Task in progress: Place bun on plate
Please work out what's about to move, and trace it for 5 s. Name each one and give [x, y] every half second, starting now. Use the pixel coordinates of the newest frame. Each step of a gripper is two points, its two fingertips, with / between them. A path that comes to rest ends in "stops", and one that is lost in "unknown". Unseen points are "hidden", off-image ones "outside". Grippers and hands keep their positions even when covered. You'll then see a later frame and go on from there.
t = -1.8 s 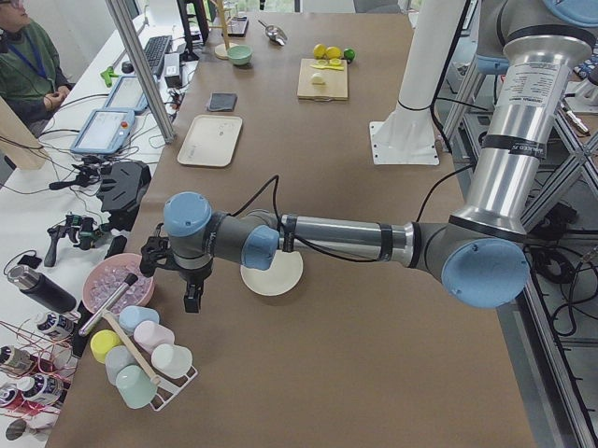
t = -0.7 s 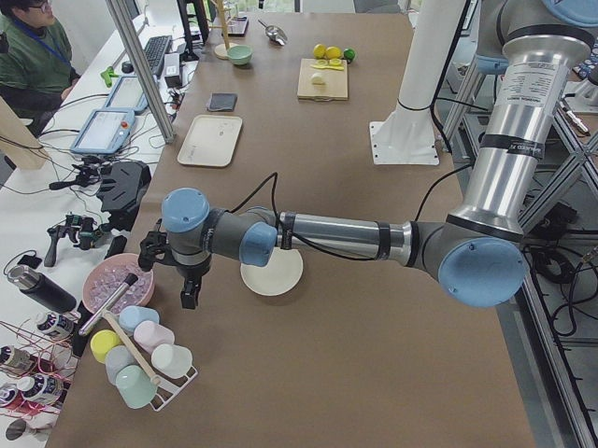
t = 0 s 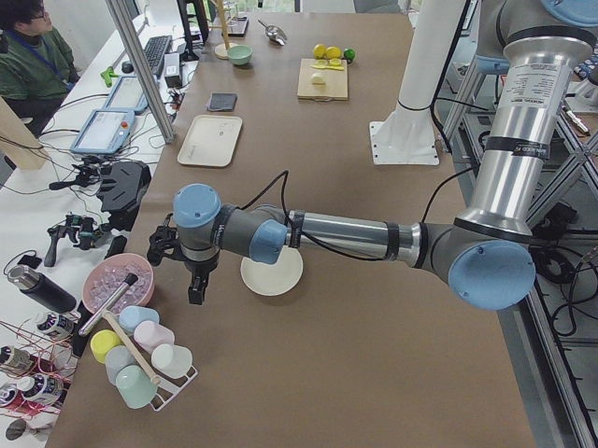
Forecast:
round cream plate: [272, 270] [272, 270] [272, 270] [272, 270] [272, 270] [272, 270] [271, 266] [265, 249] [260, 224] [259, 180] [264, 150]
robot's left gripper: [200, 299]/[208, 267] [210, 289]/[221, 260] [226, 300]/[238, 274] [235, 303]/[248, 278] [242, 299]/[253, 278] [247, 297]/[256, 280] [252, 295]/[257, 287] [250, 283]/[251, 281] [237, 242]/[238, 241] [241, 192]/[242, 191] [265, 161]/[265, 160]

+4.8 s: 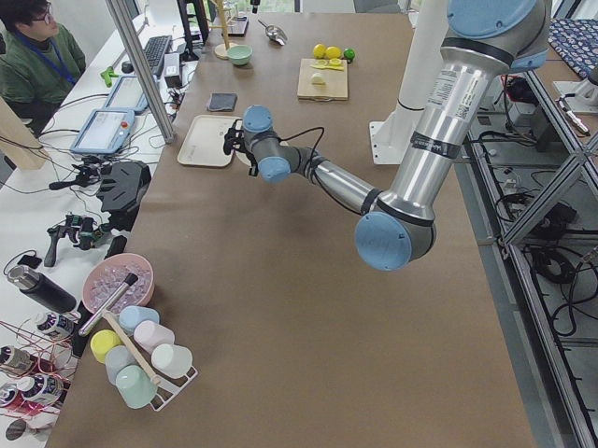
round cream plate: [258, 152] [273, 147] [287, 142] [294, 140] stops
robot's left gripper: [256, 172]/[256, 170] [281, 152]/[282, 151] [292, 151]/[294, 143] [272, 152]/[277, 132] [235, 170]/[243, 150] [213, 193]/[223, 173] [193, 206]/[207, 188] [194, 212]/[209, 194] [194, 210]/[209, 192] [203, 213]/[218, 194] [200, 218]/[215, 198]
robot's right gripper: [254, 13]/[252, 5] [256, 15]/[254, 7] [258, 16]/[257, 8] [258, 18]/[256, 10] [265, 29]/[261, 22] [281, 49]/[276, 42] [289, 60]/[286, 52] [301, 75]/[298, 66] [313, 74]/[311, 65] [316, 80]/[314, 69] [315, 81]/[314, 71]

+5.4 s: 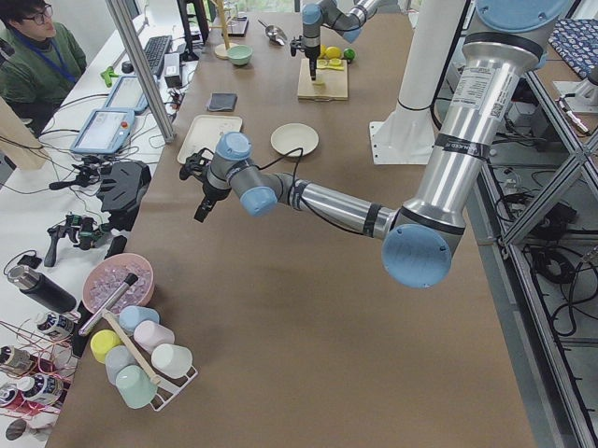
pale yellow bun: [317, 78] [307, 77] [296, 76] [290, 85] [287, 102] [288, 120] [289, 134] stops
robot's left gripper: [200, 220]/[213, 201] [200, 222]/[212, 201] [200, 222]/[213, 201] [206, 214]/[219, 195] [210, 210]/[224, 191] [206, 213]/[219, 194] [203, 218]/[216, 199] [200, 221]/[213, 201] [188, 226]/[200, 203] [175, 234]/[187, 209] [162, 276]/[175, 246]
robot's right gripper: [313, 80]/[313, 75] [307, 76]/[307, 75] [294, 73]/[294, 72] [283, 83]/[283, 83] [283, 104]/[283, 103] [285, 123]/[284, 122] [284, 127]/[284, 123] [285, 122]/[285, 112] [269, 93]/[270, 84] [257, 60]/[257, 52] [259, 33]/[257, 24]

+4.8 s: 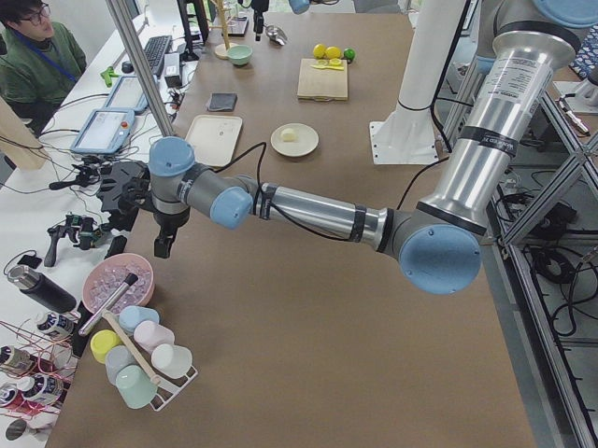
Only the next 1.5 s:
robot's left gripper: [164, 259]/[177, 230] [168, 295]/[179, 262] [164, 297]/[173, 264] [162, 289]/[171, 256]
robot's right gripper: [257, 40]/[255, 31] [263, 25]/[261, 16] [263, 17]/[262, 8] [260, 15]/[260, 6]

